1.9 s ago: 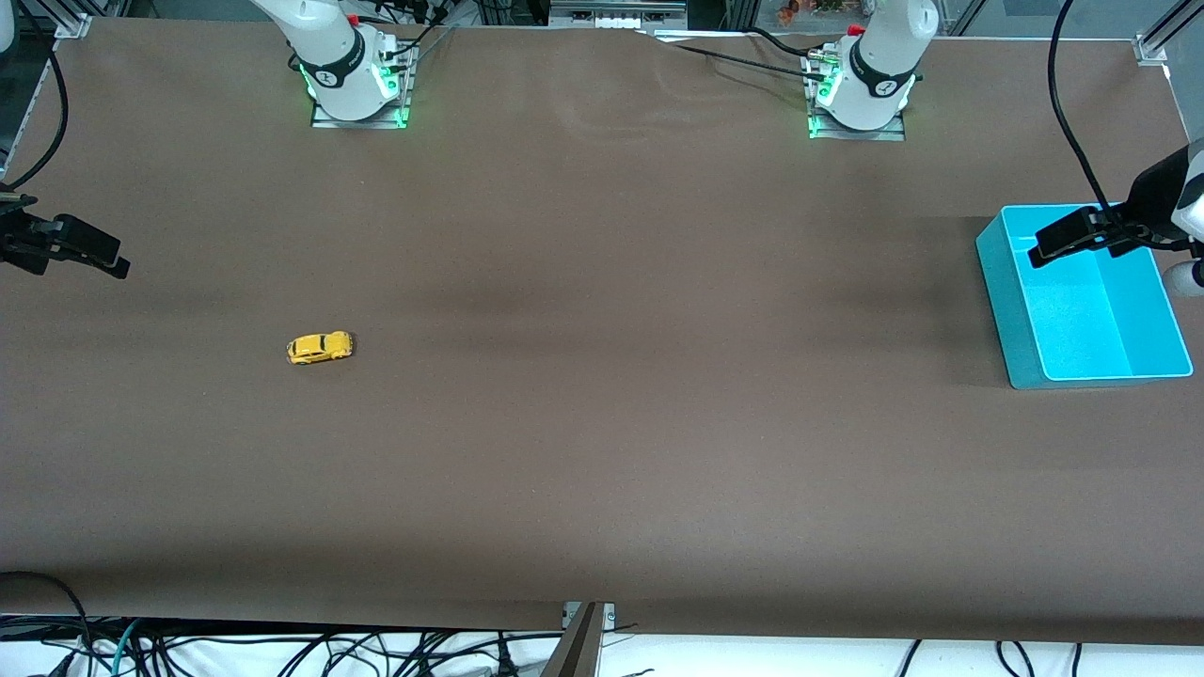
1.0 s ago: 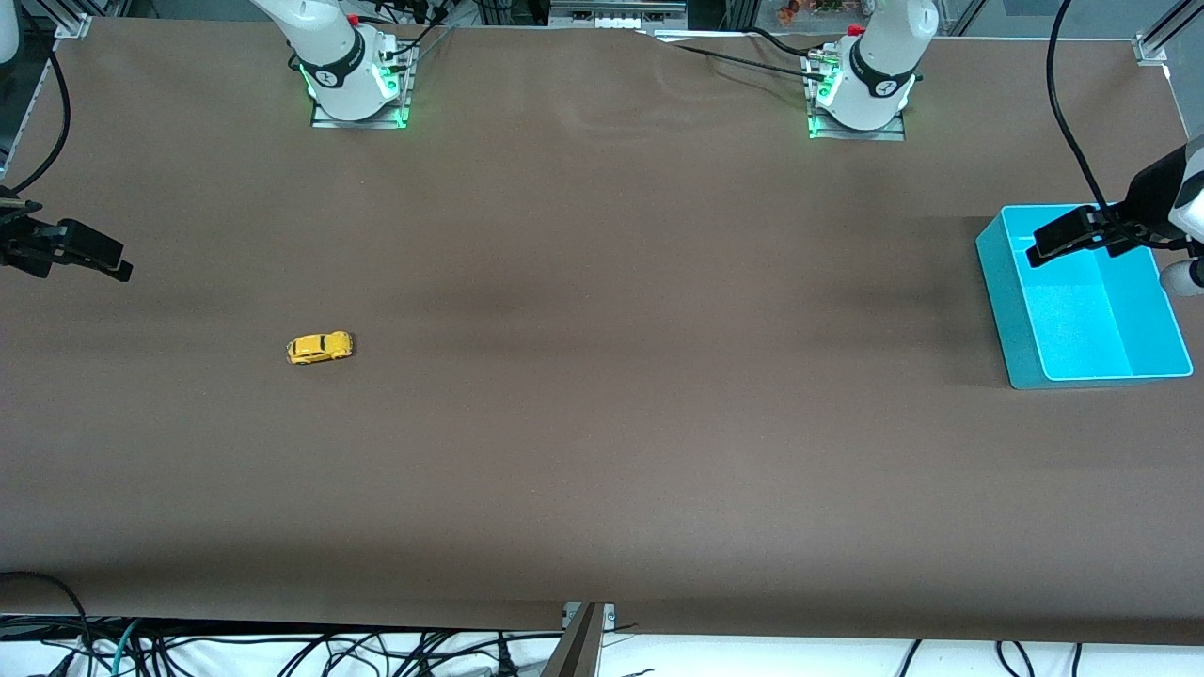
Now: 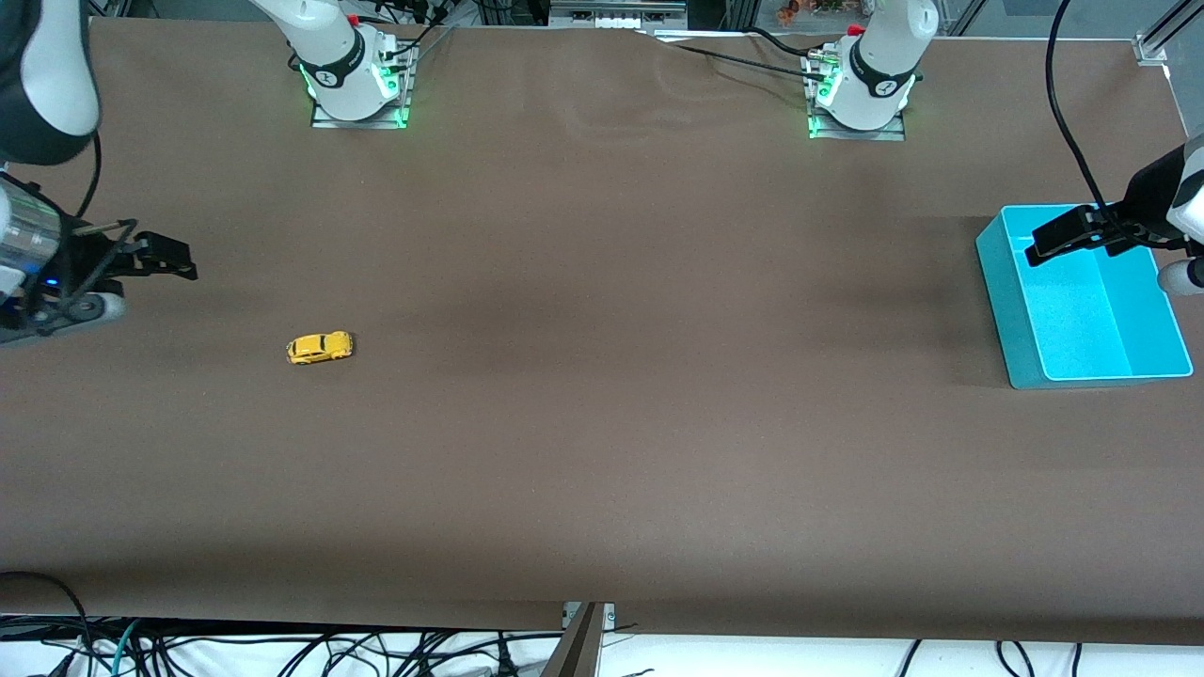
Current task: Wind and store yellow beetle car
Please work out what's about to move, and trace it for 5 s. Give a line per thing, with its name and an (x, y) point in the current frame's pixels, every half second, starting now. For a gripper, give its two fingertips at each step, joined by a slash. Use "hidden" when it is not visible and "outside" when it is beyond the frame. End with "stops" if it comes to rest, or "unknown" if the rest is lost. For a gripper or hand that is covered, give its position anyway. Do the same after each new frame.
robot's right gripper: (123, 290)/(190, 273) (191, 325)/(238, 283) (241, 346)/(268, 297) (276, 351)/(291, 305) (288, 358)/(296, 315) (310, 366)/(314, 324) (313, 367)/(314, 326) (313, 362)/(313, 335) (309, 359)/(312, 339) (316, 358)/(319, 338) (293, 358)/(298, 338)

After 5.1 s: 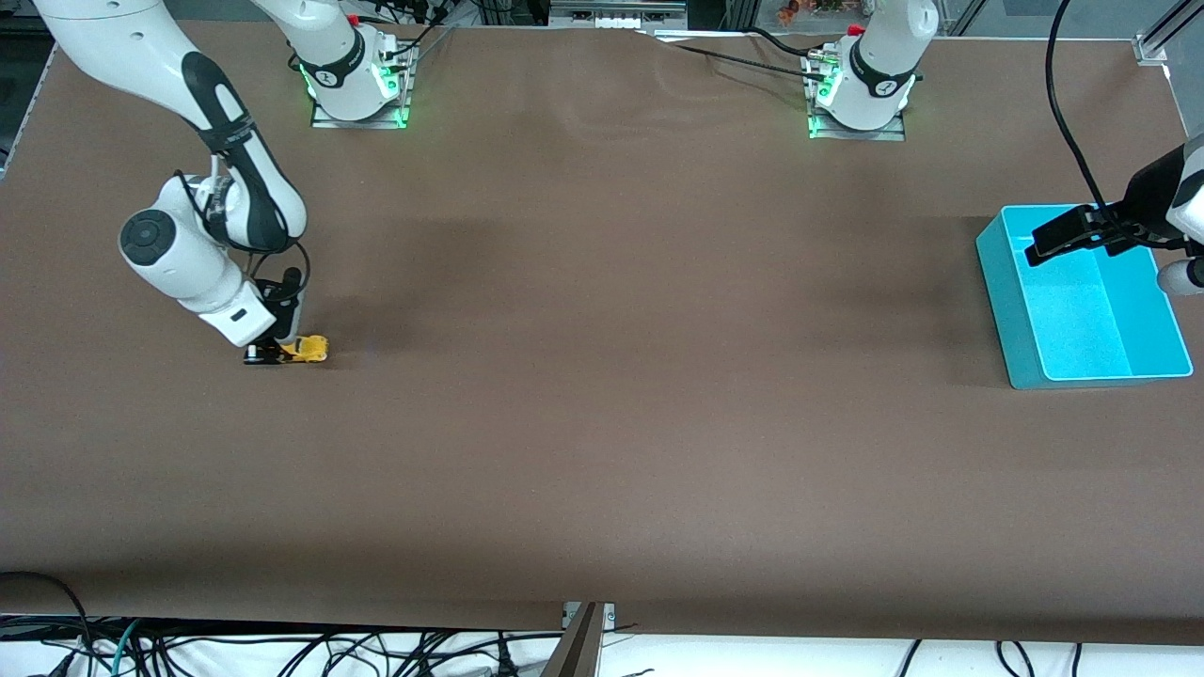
yellow beetle toy car: (295, 350) (256, 348) (244, 348) (327, 344) (547, 331) (760, 318) (897, 307) (955, 303) stops
robot's left gripper: (1032, 258)/(1103, 247) (1032, 258)/(1103, 247) (1032, 258)/(1103, 247) (1032, 258)/(1103, 247) (1032, 258)/(1104, 247) (1044, 257)/(1116, 247) (1037, 257)/(1110, 248) (1036, 257)/(1108, 248) (1046, 269)/(1111, 247) (1010, 280)/(1058, 235) (975, 288)/(1000, 243)
robot's right gripper: (287, 358)/(291, 338) (243, 357)/(248, 336) (229, 359)/(234, 334) (190, 397)/(198, 345) (160, 399)/(177, 343) (104, 378)/(148, 323) (88, 347)/(150, 309) (95, 318)/(164, 300) (44, 296)/(122, 283) (27, 272)/(107, 266) (35, 252)/(114, 249)

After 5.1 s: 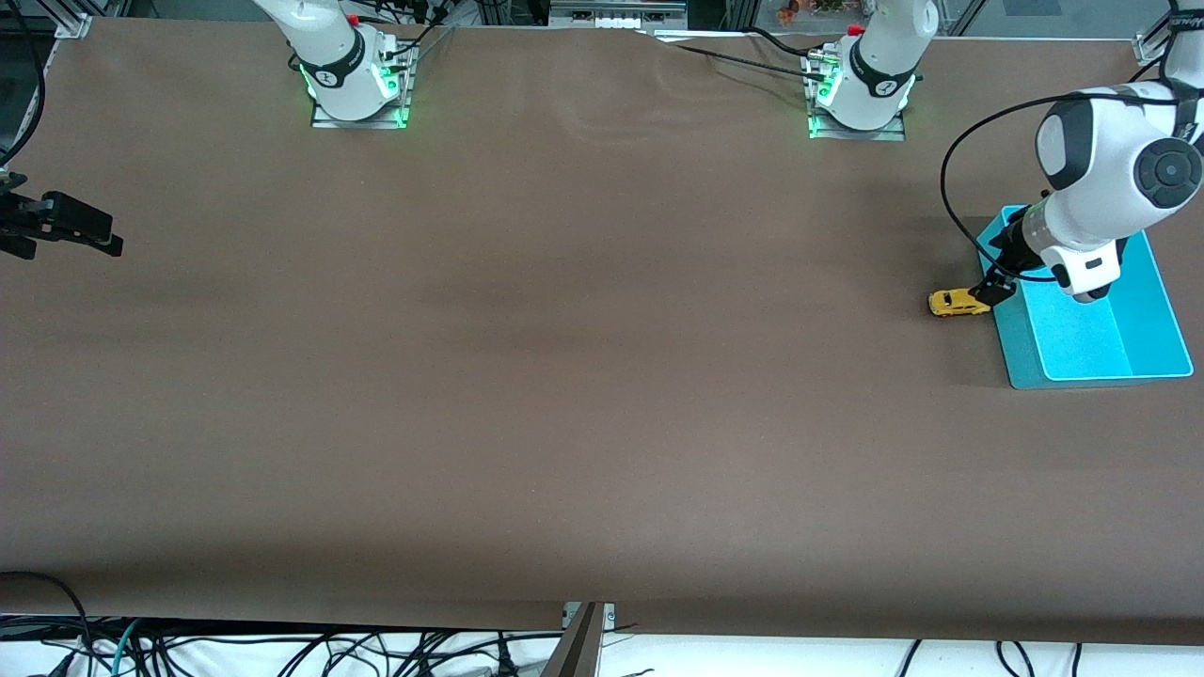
yellow beetle toy car: (958, 303) (958, 303) (958, 303) (956, 304) (965, 306) (1008, 304) (1083, 280) (1080, 270) (1056, 262) stops
robot's left gripper: (974, 293)/(992, 247) (955, 317)/(961, 272) (966, 320)/(970, 277) (964, 318)/(966, 285) (965, 319)/(965, 298) (1024, 319)/(1024, 294) (1101, 291)/(1103, 265) (1087, 281)/(1086, 258) (1068, 270)/(1065, 249) (1080, 278)/(1077, 234) (1135, 292)/(1141, 240)

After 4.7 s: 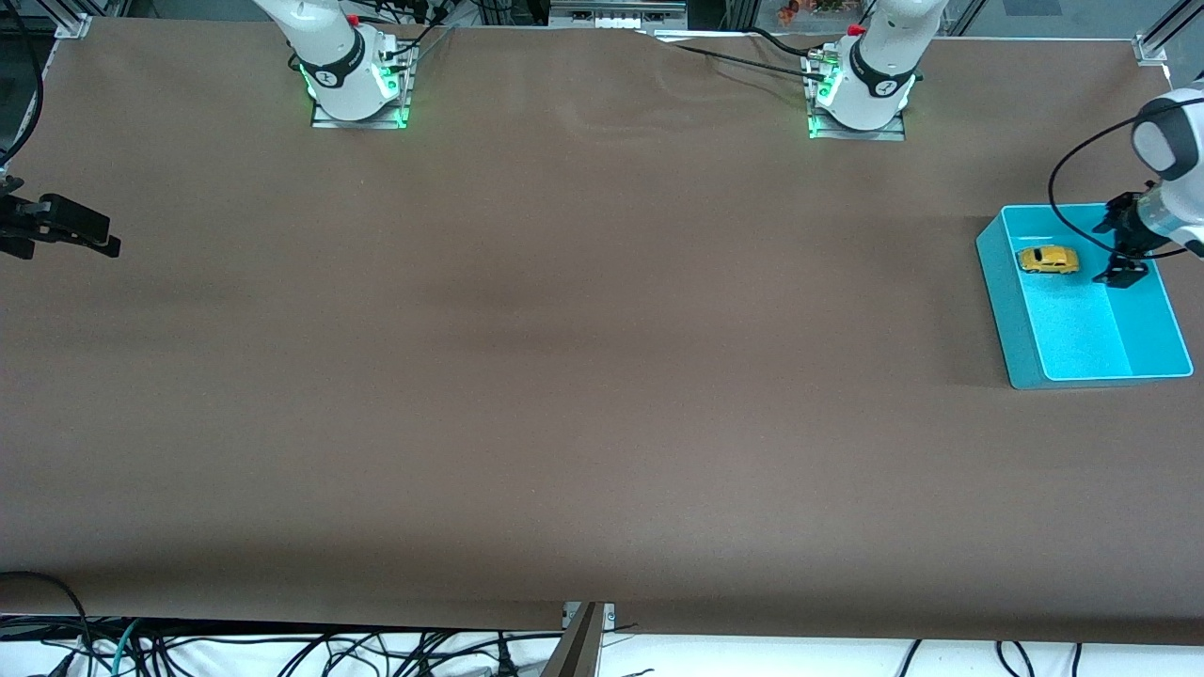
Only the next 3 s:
robot's left gripper: (1101, 279)/(1099, 233) (1135, 310)/(1142, 256) (1073, 349)/(1096, 292) (1065, 283)/(1122, 248) (1035, 252)/(1105, 235) (1046, 238)/(1120, 225) (1046, 238)/(1119, 226)

